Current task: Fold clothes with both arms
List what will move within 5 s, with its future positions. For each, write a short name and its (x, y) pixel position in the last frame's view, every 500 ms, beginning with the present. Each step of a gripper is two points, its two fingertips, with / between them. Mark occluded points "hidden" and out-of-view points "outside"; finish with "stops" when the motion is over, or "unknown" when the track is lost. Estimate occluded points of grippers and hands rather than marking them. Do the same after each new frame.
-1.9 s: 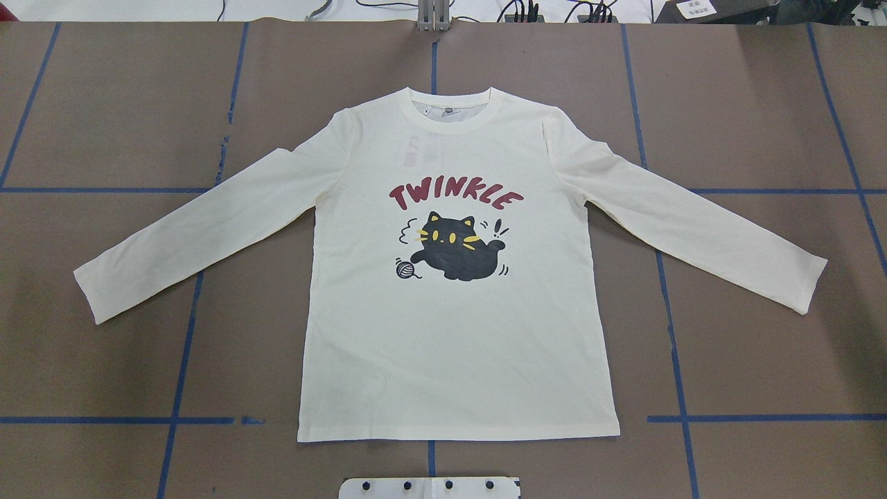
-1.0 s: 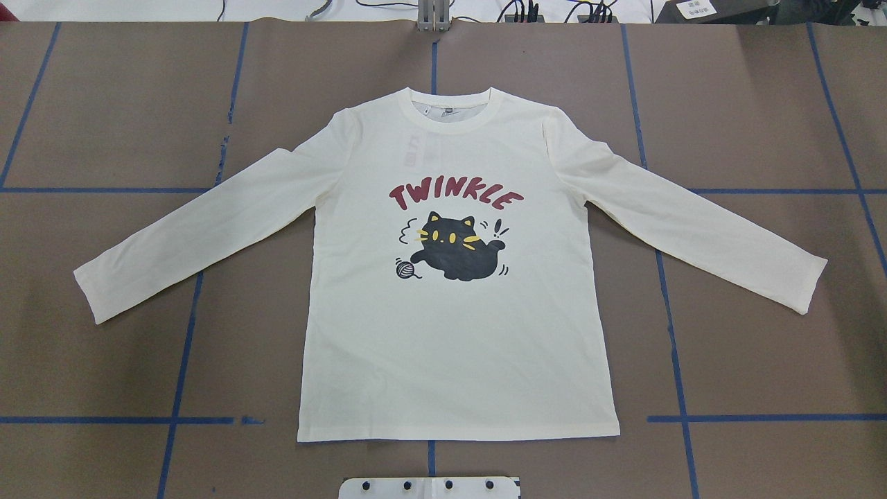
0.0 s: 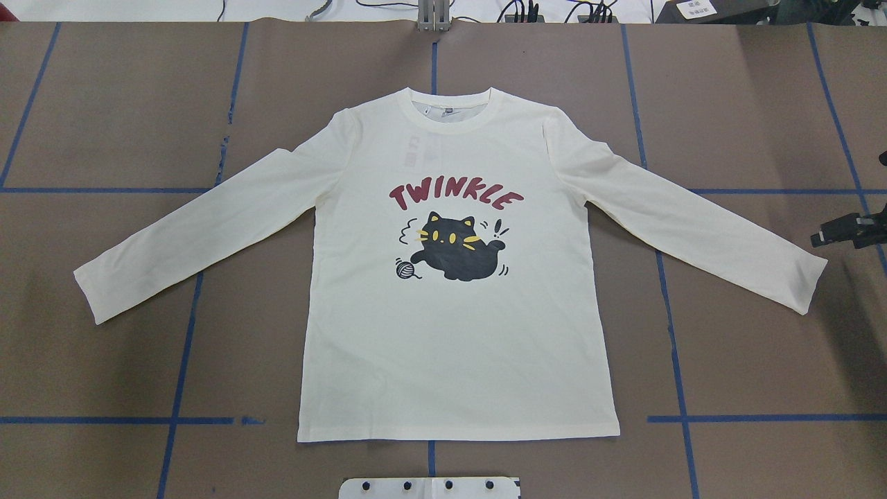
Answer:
white long-sleeve shirt: (452, 265) (452, 265) (452, 265) (449, 265) (441, 265) (431, 265) stops
robot's left gripper: outside outside outside outside outside outside outside outside outside/(14, 208) (52, 269)/(95, 265) (65, 275)/(95, 273)
robot's right gripper: (817, 242)/(856, 243) (805, 259)/(840, 261) (820, 268)/(828, 269) (802, 250)/(802, 250) (674, 192)/(674, 192) (474, 130)/(474, 130) (339, 128)/(339, 128) (279, 158)/(297, 168) (273, 146)/(320, 179) (409, 134)/(448, 170) (464, 135)/(502, 172)

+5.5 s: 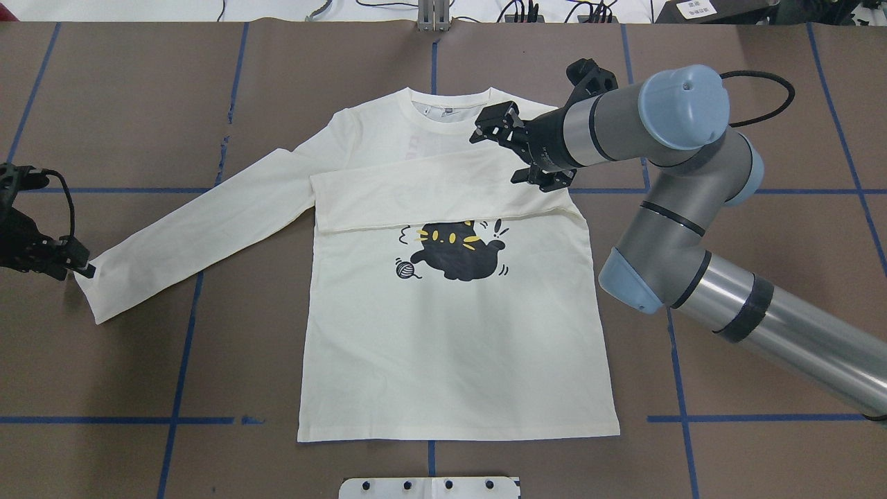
white long-sleeve shirt: (425, 268) (425, 268) (428, 268) (439, 268) (452, 269) stops
robot's left gripper: (67, 277)/(94, 275) (75, 278)/(89, 277) (118, 265)/(119, 265) (289, 204)/(290, 204) (480, 140)/(481, 140) (555, 154)/(556, 154) (536, 171)/(563, 155) (427, 216)/(470, 189) (353, 252)/(398, 224) (336, 259)/(381, 230) (336, 261)/(381, 231)
robot's right gripper: (475, 139)/(512, 176) (490, 148)/(527, 185) (517, 137)/(554, 175) (635, 124)/(671, 158) (683, 138)/(720, 166) (702, 145)/(740, 172) (695, 145)/(733, 172) (622, 226)/(662, 254) (560, 361)/(606, 383) (576, 419)/(619, 440) (597, 425)/(635, 443)

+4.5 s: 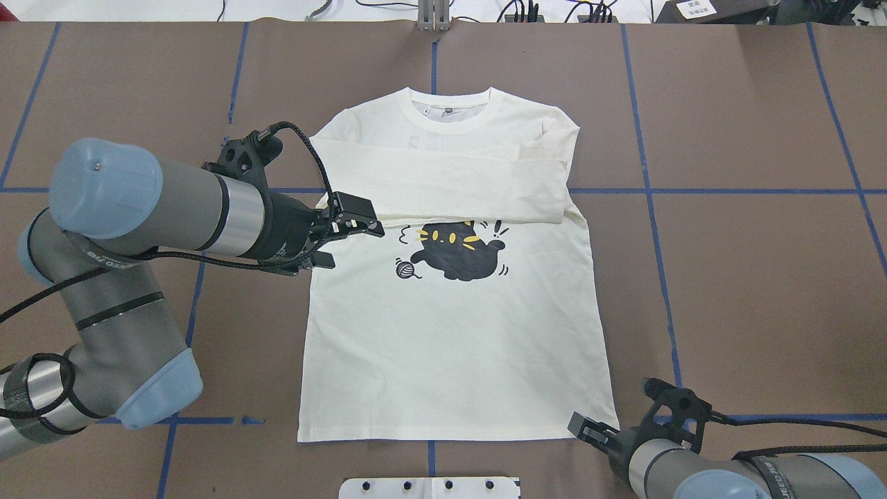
white long-sleeve shirt: (453, 270) (453, 270) (453, 270) (453, 270) (453, 270) (453, 270) (453, 270) (453, 270) (453, 270) (454, 276) (454, 289)
robot's left gripper: (336, 259)/(381, 230) (337, 261)/(381, 231) (335, 265)/(378, 235) (329, 360)/(372, 330) (295, 447)/(332, 423) (289, 446)/(319, 427) (292, 444)/(316, 429) (295, 444)/(315, 432) (304, 439)/(306, 438) (309, 440)/(309, 440) (305, 447)/(306, 447)
robot's right gripper: (579, 420)/(622, 441) (598, 425)/(635, 443) (613, 432)/(614, 433) (608, 433)/(609, 433) (608, 433)/(608, 433) (608, 432)/(608, 432) (607, 430)/(607, 430) (608, 428)/(608, 428) (607, 427)/(608, 427) (610, 435)/(610, 435) (624, 431)/(624, 431)

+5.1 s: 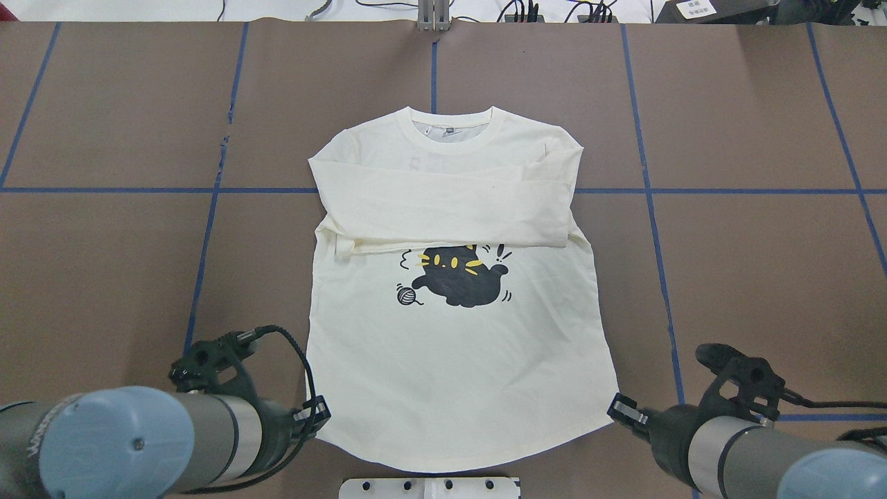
white long-sleeve shirt: (455, 291) (452, 255) (450, 219) (449, 205) (450, 199) (450, 197) (450, 197) (450, 197) (450, 197) (456, 202) (463, 208)
robot's left gripper: (310, 429)/(311, 429) (316, 285)/(317, 285) (310, 187)/(310, 187) (312, 151)/(312, 151) (314, 148)/(315, 148) (318, 146)/(319, 145) (307, 151)/(324, 142) (297, 167)/(315, 156) (295, 168)/(314, 157) stops
robot's right gripper: (618, 413)/(618, 414) (577, 280)/(577, 280) (580, 170)/(580, 170) (578, 143)/(578, 143) (587, 147)/(587, 148) (591, 146)/(592, 146) (573, 147)/(596, 153) (576, 226)/(609, 243) (581, 253)/(609, 272) (584, 252)/(601, 265) (593, 239)/(594, 240)

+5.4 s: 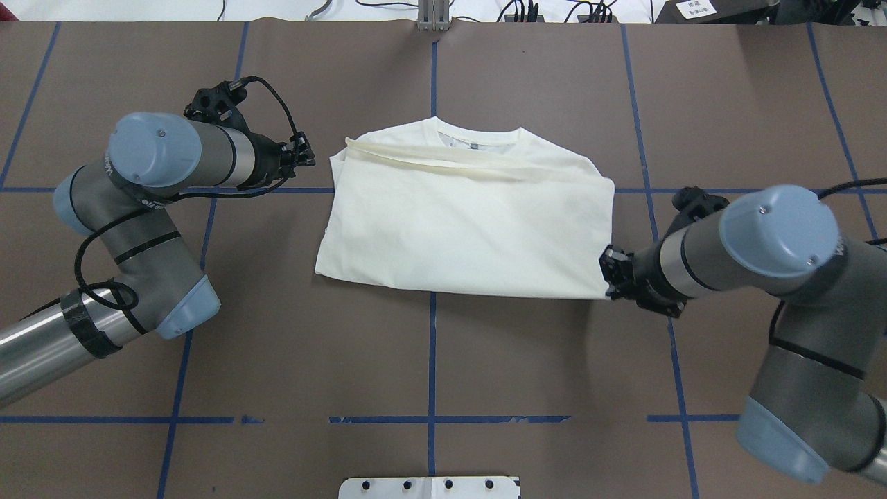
white long-sleeve shirt: (468, 213) (531, 321) (541, 354) (546, 370) (546, 370) (545, 369) (508, 345) (471, 293) (459, 277) stops
robot's left gripper: (294, 171)/(313, 160) (306, 176)/(325, 164) (342, 218)/(362, 203) (375, 310)/(398, 291) (379, 344)/(402, 326) (375, 337)/(382, 331) (358, 266)/(359, 265) (369, 149)/(370, 149) (381, 139)/(392, 127) (371, 160)/(384, 145) (370, 161)/(383, 146)
robot's right gripper: (609, 287)/(610, 287) (633, 485)/(634, 486) outside (613, 422)/(675, 453) (597, 372)/(653, 402) (586, 356)/(639, 386) (565, 331)/(616, 361) (544, 310)/(594, 339) (518, 308)/(563, 339) (502, 328)/(545, 363) (507, 351)/(548, 387)

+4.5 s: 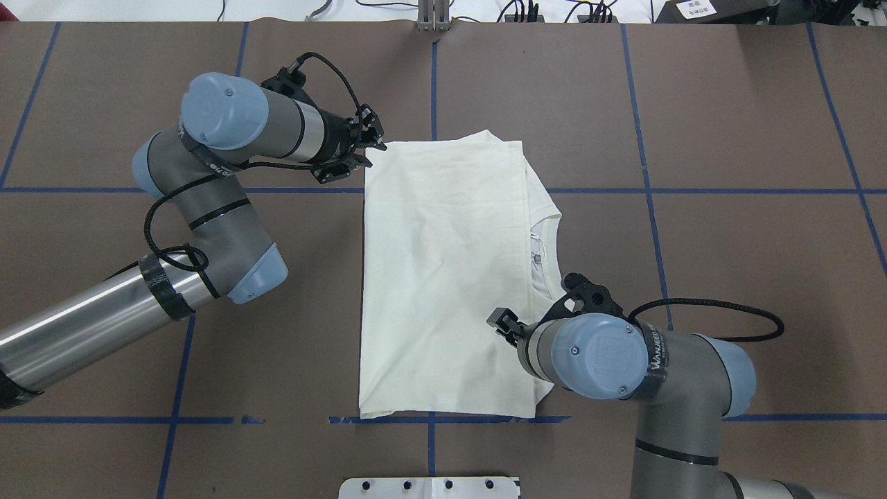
robot's left gripper: (371, 161)/(384, 145) (370, 161)/(383, 146) (370, 162)/(383, 146) (370, 162)/(383, 146) (375, 171)/(388, 155) (380, 293)/(397, 274) (378, 392)/(400, 369) (367, 425)/(392, 400) (368, 440)/(390, 418) (382, 428)/(382, 428) (371, 439)/(372, 439)
robot's right gripper: (503, 330)/(545, 365) (507, 353)/(548, 389) (514, 369)/(547, 397) (527, 382)/(533, 388) (530, 385)/(531, 386) (544, 388)/(545, 389) stops

